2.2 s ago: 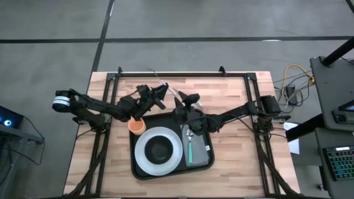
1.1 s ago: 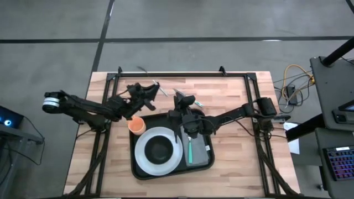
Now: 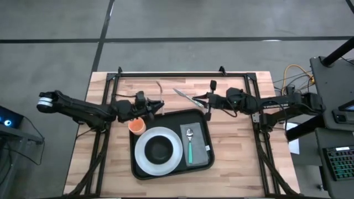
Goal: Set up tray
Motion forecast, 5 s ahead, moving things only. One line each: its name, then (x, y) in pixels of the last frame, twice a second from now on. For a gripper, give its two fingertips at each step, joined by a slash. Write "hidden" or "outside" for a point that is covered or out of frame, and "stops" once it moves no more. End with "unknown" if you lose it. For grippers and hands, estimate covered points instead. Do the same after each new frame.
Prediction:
fork with patterned handle: (161, 98) (178, 113) (192, 127) (195, 133) (195, 140) (194, 141) (195, 143) (197, 146) stops
robot's left gripper: (164, 102)/(164, 102) (180, 118)/(180, 118) (193, 131)/(193, 131) (195, 140)/(195, 140) (195, 143)/(195, 143) (194, 145)/(194, 145) (194, 146)/(195, 146) (195, 146)/(196, 146) (197, 132)/(198, 132) (192, 123)/(193, 124) (178, 115)/(179, 115)
robot's right gripper: (192, 98)/(192, 98) (202, 89)/(202, 89) (213, 88)/(213, 88) (223, 86)/(223, 86) (226, 87)/(226, 87) (224, 89)/(224, 89) (224, 90)/(224, 90) (224, 91)/(224, 91) (221, 99)/(221, 99) (220, 108)/(220, 108) (221, 111)/(221, 111)

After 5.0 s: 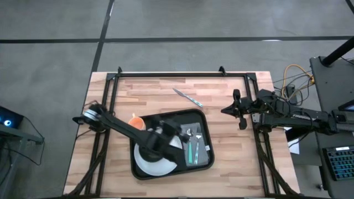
robot's left gripper: (178, 115)/(179, 115) (170, 109)/(170, 110) (161, 113)/(161, 114) (153, 114)/(153, 115) (151, 112)/(151, 113) (150, 110)/(151, 111) (152, 113)/(152, 114) stops
robot's right gripper: (221, 111)/(221, 111) (217, 109)/(217, 109) (206, 110)/(206, 110) (201, 124)/(201, 124) (198, 140)/(198, 140) (199, 142)/(199, 142) (199, 145)/(199, 145) (201, 145)/(201, 145) (200, 144)/(200, 144) (199, 144)/(199, 144) (195, 142)/(195, 142)

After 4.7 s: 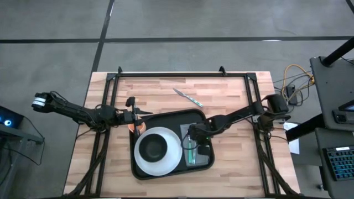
robot's right gripper: (197, 143)/(197, 143) (193, 141)/(193, 141) (194, 139)/(194, 138) (194, 140)/(194, 140) (193, 134)/(193, 134) (192, 127)/(192, 127) (191, 128)/(191, 128) (191, 127)/(191, 127) (189, 128)/(189, 127) (190, 125)/(190, 125) (193, 122)/(193, 122)

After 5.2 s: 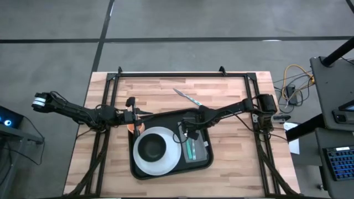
robot's right gripper: (195, 122)/(195, 122) (195, 123)/(195, 123) (195, 123)/(195, 123) (194, 123)/(194, 123) (192, 124)/(192, 124) (194, 122)/(194, 122) (194, 124)/(194, 124) (193, 123)/(193, 123) (192, 114)/(192, 114) (183, 113)/(183, 113) (191, 104)/(191, 104)

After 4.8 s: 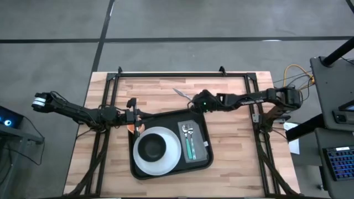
knife with patterned handle: (188, 98) (188, 98) (188, 98) (189, 98) (190, 98) (192, 101) (197, 105) (197, 116) (196, 128) (195, 136) (196, 140)
robot's right gripper: (191, 107)/(191, 107) (189, 105)/(190, 102) (190, 102)/(192, 97) (192, 103)/(194, 99) (194, 100)/(194, 100) (197, 103)/(197, 102) (204, 109)/(204, 109) (204, 124)/(205, 123) (200, 136)/(200, 136) (200, 147)/(200, 147) (202, 147)/(202, 147)

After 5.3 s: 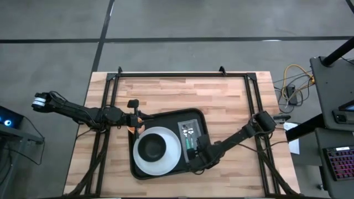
robot's right gripper: (201, 147)/(202, 147) (200, 145)/(201, 145) (199, 144)/(200, 144) (198, 144)/(201, 144) (191, 143)/(194, 141) (176, 144)/(177, 140) (173, 144)/(173, 141) (174, 137)/(174, 134) (188, 121)/(188, 118) (215, 107)/(216, 104) (225, 104)/(226, 101)

